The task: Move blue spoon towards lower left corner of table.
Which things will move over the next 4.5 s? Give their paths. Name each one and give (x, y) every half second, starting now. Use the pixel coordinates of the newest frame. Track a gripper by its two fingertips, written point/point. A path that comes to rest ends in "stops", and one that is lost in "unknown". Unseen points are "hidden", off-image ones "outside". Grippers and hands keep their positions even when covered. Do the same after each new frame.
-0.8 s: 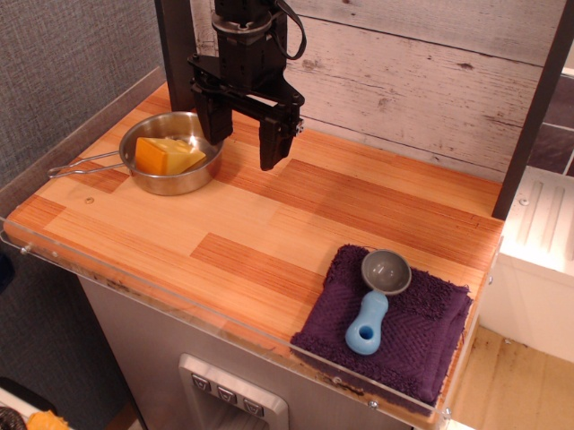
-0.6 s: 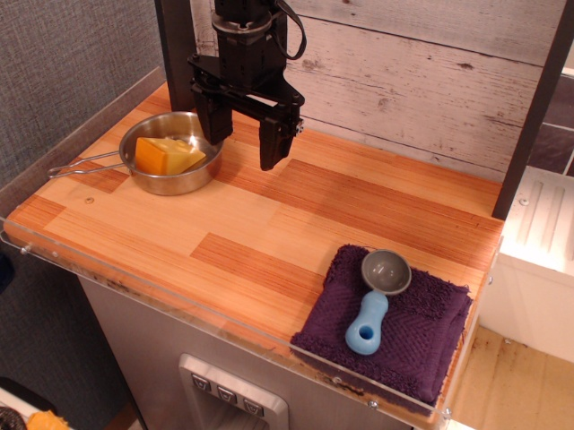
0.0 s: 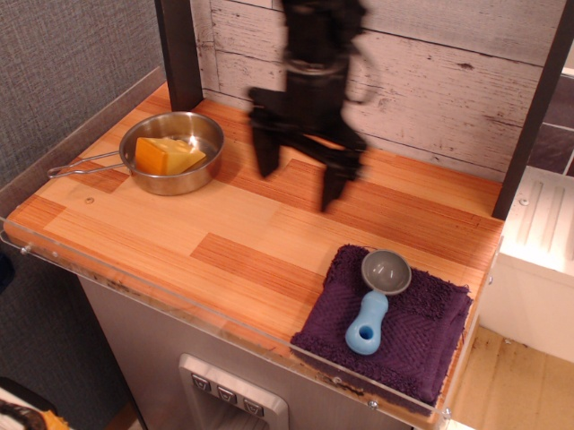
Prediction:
blue-handled spoon with gray scoop: (377, 301) (377, 301) (377, 301) (378, 303) (352, 295) (284, 271) (217, 247) (163, 228) stops
black robot gripper: (265, 177)/(325, 211) (309, 251)/(378, 288) (334, 306)/(406, 346) (339, 322)/(392, 354) (318, 317)/(353, 339) (251, 291)/(283, 311) (184, 265)/(212, 284) (130, 240)/(159, 258) (127, 214)/(175, 243) (135, 198)/(192, 229)

